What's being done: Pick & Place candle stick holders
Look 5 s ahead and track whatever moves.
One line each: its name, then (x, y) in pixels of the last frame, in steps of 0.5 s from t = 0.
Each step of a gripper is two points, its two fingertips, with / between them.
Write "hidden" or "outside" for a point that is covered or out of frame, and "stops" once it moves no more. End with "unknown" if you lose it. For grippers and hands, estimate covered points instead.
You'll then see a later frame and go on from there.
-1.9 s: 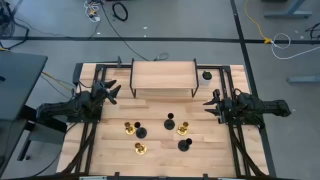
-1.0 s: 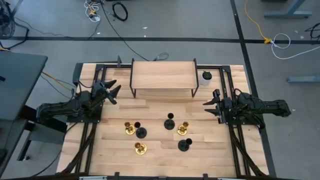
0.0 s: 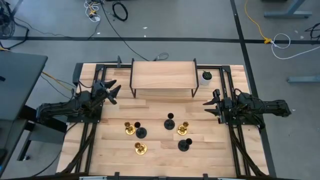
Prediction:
robot's right gripper: (203, 109)/(203, 105) (203, 109)/(203, 105) (203, 109)/(203, 104) (202, 109)/(201, 105) (197, 118)/(196, 114) (193, 121)/(192, 116) (190, 125)/(188, 118) (186, 129)/(185, 122) (182, 131)/(180, 124) stops

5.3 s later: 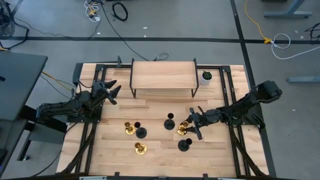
gold candlestick holder: (183, 129) (183, 129) (183, 128) (184, 123) (185, 109) (187, 93) (190, 76) (190, 65) (189, 60) stops
robot's right gripper: (182, 130)/(180, 125) (181, 128)/(181, 127) (181, 128)/(181, 127) (183, 121)/(183, 120) (181, 109)/(181, 108) (185, 89)/(185, 89) (189, 72)/(189, 72) (188, 61)/(188, 60) (186, 54)/(187, 54) stops

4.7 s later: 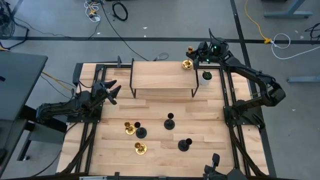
robot's right gripper: (186, 55)/(186, 54) (186, 55)/(186, 55) (185, 57)/(186, 56) (184, 58)/(186, 55) (188, 56)/(191, 51) (195, 55)/(198, 49) (200, 77)/(199, 71) (203, 108)/(198, 101) (199, 126)/(194, 120) (198, 135)/(193, 128) (195, 141)/(191, 134)

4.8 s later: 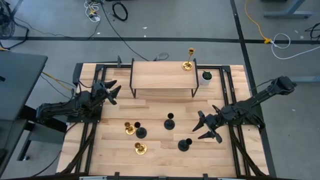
black candlestick holder: (185, 145) (185, 145) (185, 145) (185, 145) (185, 145) (185, 145) (186, 147) (187, 145) (187, 128) (187, 111) (182, 95)
robot's right gripper: (197, 139)/(193, 132) (193, 145)/(189, 137) (188, 147)/(185, 139) (185, 151)/(181, 143) (185, 151)/(181, 143) (184, 150)/(182, 144) (183, 147)/(183, 147) (183, 146)/(183, 146) (184, 135)/(184, 135) (183, 113)/(183, 113) (183, 88)/(183, 88)

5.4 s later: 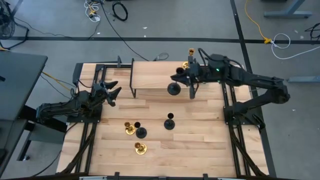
black candlestick holder: (175, 83) (162, 80) (159, 76) stops
robot's left gripper: (119, 82)/(122, 87) (117, 80)/(119, 86) (127, 73)/(130, 81) (145, 71)/(149, 79) (158, 74)/(161, 82) (163, 73)/(165, 81) (163, 75)/(164, 79) (164, 77)/(164, 77) stops
robot's right gripper: (171, 78)/(171, 78) (157, 74)/(157, 74) (155, 71)/(155, 71) (155, 71)/(155, 71) (155, 72)/(155, 72) (155, 73)/(155, 73) (155, 73)/(155, 73) (155, 73)/(155, 73) (155, 73)/(155, 73) (156, 76)/(155, 69) (157, 80)/(155, 69)

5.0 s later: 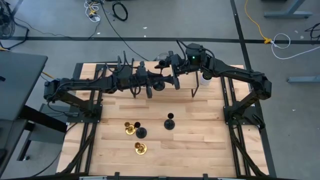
black candlestick holder: (159, 78) (155, 69) (150, 60) (146, 55) (142, 56) (140, 58) stops
robot's left gripper: (163, 75)/(163, 75) (160, 68)/(160, 68) (153, 58)/(154, 58) (148, 53)/(148, 53) (144, 55)/(144, 55) (141, 55)/(141, 55) (142, 55)/(142, 55) (143, 56)/(143, 56) (142, 57)/(143, 57) (141, 56)/(143, 58) (138, 55)/(143, 61)
robot's right gripper: (157, 80)/(155, 69) (163, 81)/(163, 70) (169, 90)/(167, 80) (170, 97)/(167, 87) (176, 98)/(174, 87) (178, 101)/(176, 91) (179, 107)/(176, 96) stops

